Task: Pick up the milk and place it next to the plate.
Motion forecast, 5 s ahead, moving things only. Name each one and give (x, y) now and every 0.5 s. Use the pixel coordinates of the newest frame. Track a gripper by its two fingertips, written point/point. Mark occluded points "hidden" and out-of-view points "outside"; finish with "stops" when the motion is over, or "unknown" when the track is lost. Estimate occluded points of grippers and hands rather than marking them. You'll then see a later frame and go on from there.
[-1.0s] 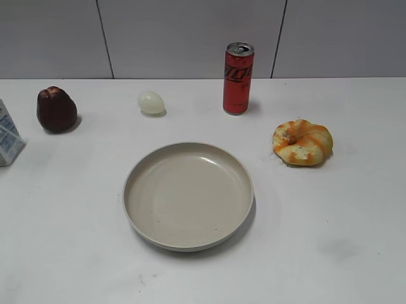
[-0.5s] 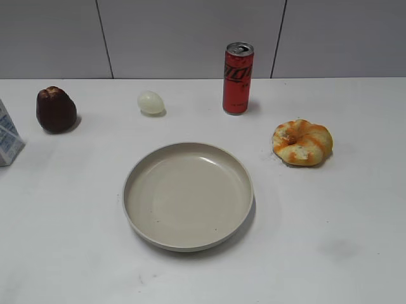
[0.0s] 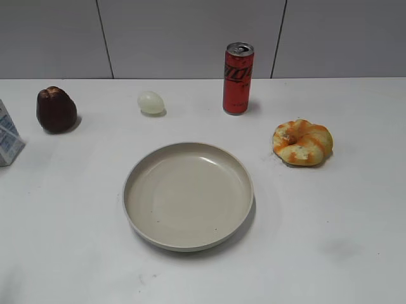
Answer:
blue and white milk carton: (4, 134) (4, 134) (4, 134) (3, 133) (3, 132) (7, 87) (77, 158) (88, 169) (97, 175) stops
robot's left gripper: outside outside outside outside/(11, 133) outside/(5, 137) outside/(8, 88) (70, 162)/(88, 164) (83, 175)/(101, 174) (52, 141)/(97, 142) outside outside

